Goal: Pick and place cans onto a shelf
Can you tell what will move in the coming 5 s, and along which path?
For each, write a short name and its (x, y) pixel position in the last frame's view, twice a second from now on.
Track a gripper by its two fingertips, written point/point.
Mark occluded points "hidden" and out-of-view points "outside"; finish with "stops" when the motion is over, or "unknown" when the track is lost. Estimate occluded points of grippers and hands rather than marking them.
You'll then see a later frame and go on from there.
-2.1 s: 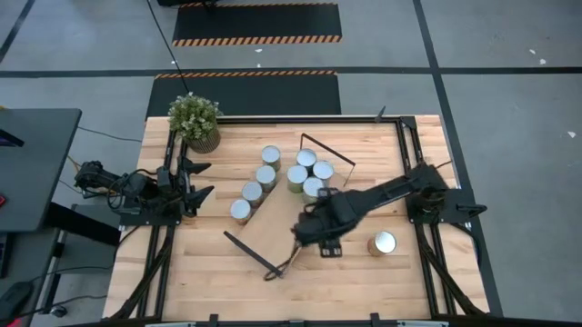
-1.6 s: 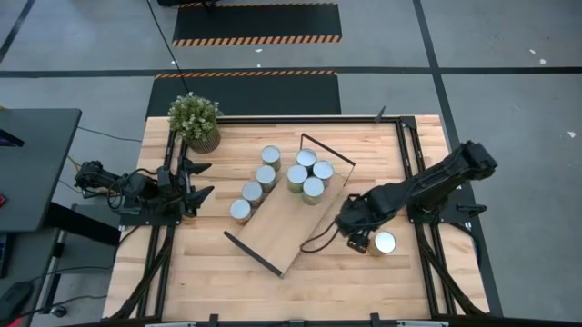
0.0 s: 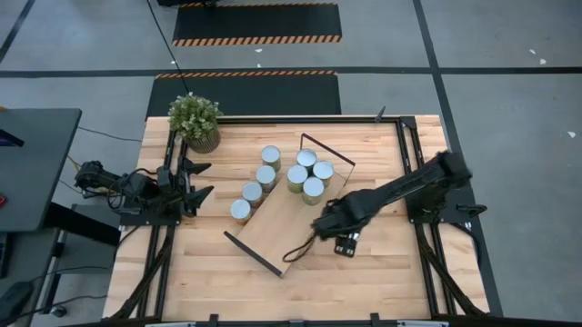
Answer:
orange-labelled can: (348, 231) hidden hidden hidden (306, 206) (304, 204) (300, 200) (297, 197) hidden (288, 195) (288, 195)
robot's right gripper: (346, 241)/(350, 220) (317, 231)/(312, 211) (315, 224)/(306, 200) (314, 221)/(302, 200) (313, 212)/(297, 195) (311, 206)/(296, 189) (307, 203)/(294, 184) (298, 202)/(287, 181) (294, 204)/(284, 182) (275, 200)/(269, 175) (270, 180)/(266, 155)

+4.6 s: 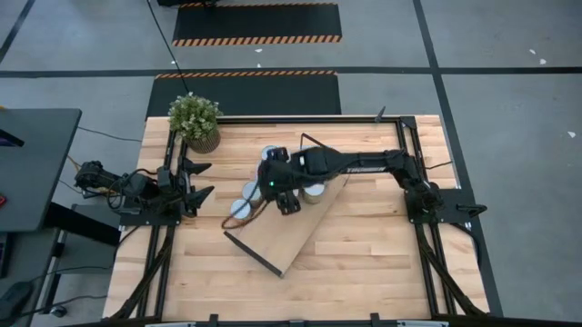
red-orange-labelled can: hidden (323, 174) (323, 174) (323, 174) hidden hidden hidden (323, 174) (323, 175) (326, 183) (340, 193)
robot's right gripper: (275, 196)/(269, 171) (268, 175)/(265, 150) (278, 156)/(276, 134) (307, 162)/(306, 138) (314, 170)/(314, 146) (326, 182)/(323, 159) (327, 183)/(321, 160) (326, 186)/(321, 163) (330, 189)/(325, 170) (333, 192)/(330, 173) (346, 202)/(345, 182)

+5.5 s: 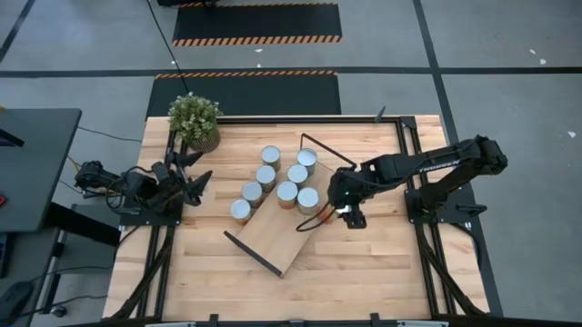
red-orange-labelled can: (333, 210) (308, 224) hidden hidden hidden (276, 212) stops
robot's left gripper: (204, 152)/(212, 171) (205, 153)/(212, 170) (210, 157)/(215, 174) (210, 158)/(216, 175) (210, 158)/(216, 175) (210, 158)/(216, 175) (211, 159)/(217, 176) (218, 169)/(222, 189) (223, 174)/(226, 195) (225, 188)/(230, 204) (237, 189)/(244, 204)
robot's right gripper: (339, 219)/(335, 198) (318, 233)/(313, 211) (290, 235)/(282, 215) (288, 227)/(277, 207) (287, 222)/(277, 200) (286, 217)/(277, 195) (287, 219)/(279, 195) (295, 206)/(291, 180) (316, 213)/(316, 186) (325, 214)/(325, 188) (322, 215)/(323, 188)

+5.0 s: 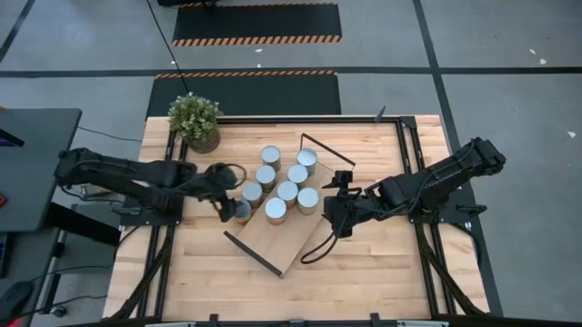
robot's left gripper: (237, 189)/(244, 204) (231, 196)/(242, 209) (230, 203)/(240, 219) (230, 205)/(239, 221) (228, 206)/(237, 223) (226, 201)/(241, 218) (228, 203)/(242, 221) (229, 201)/(242, 220) (228, 203)/(239, 223) (228, 204)/(238, 224) (226, 212)/(239, 228)

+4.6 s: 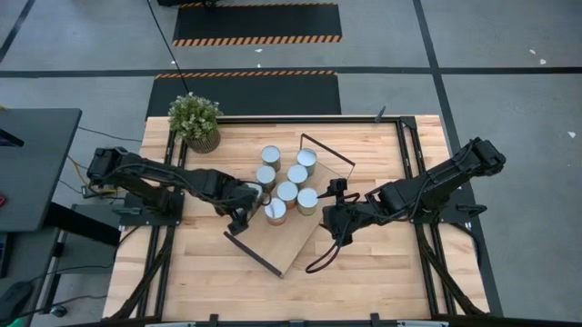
orange and yellow can: (241, 212) (241, 212) (241, 212) (241, 212) (241, 212) (241, 212) (244, 211) (244, 210) (245, 203) (253, 195) (268, 188)
robot's left gripper: (229, 205)/(240, 224) (230, 205)/(242, 221) (221, 186)/(230, 206) (205, 185)/(214, 206) (223, 200)/(228, 220) (235, 202)/(239, 223) (241, 204)/(244, 225) (241, 206)/(244, 223) (238, 198)/(241, 216) (255, 182)/(258, 203) (273, 174)/(279, 195)
robot's right gripper: (320, 224)/(317, 198) (320, 225)/(317, 199) (320, 226)/(317, 200) (318, 227)/(315, 200) (314, 228)/(312, 201) (313, 230)/(311, 203) (313, 230)/(311, 203) (313, 230)/(311, 203) (311, 229)/(310, 201) (297, 218)/(299, 190) (291, 205)/(296, 176)

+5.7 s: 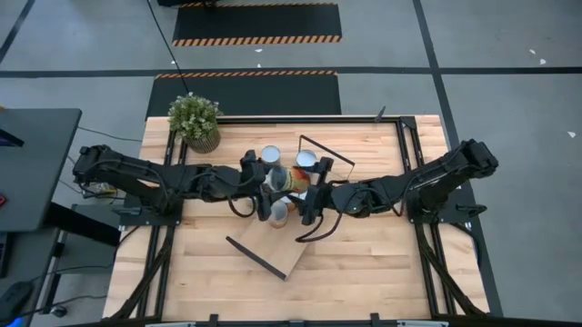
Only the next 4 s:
orange and yellow can: (289, 180) (291, 180) (292, 181) (297, 180) (311, 186) (310, 197) (308, 197) (307, 193) (321, 192)
robot's left gripper: (285, 170)/(292, 190) (286, 171)/(292, 192) (287, 170)/(292, 192) (282, 164)/(289, 192) (276, 177)/(277, 206) (281, 164)/(288, 190) (288, 163)/(295, 189) (289, 162)/(295, 187) (285, 175)/(286, 202)
robot's right gripper: (286, 194)/(294, 167) (286, 189)/(293, 168) (288, 190)/(295, 168) (290, 190)/(297, 168) (307, 198)/(314, 176) (304, 210)/(310, 187) (300, 204)/(308, 181) (299, 199)/(307, 176) (315, 200)/(324, 179)

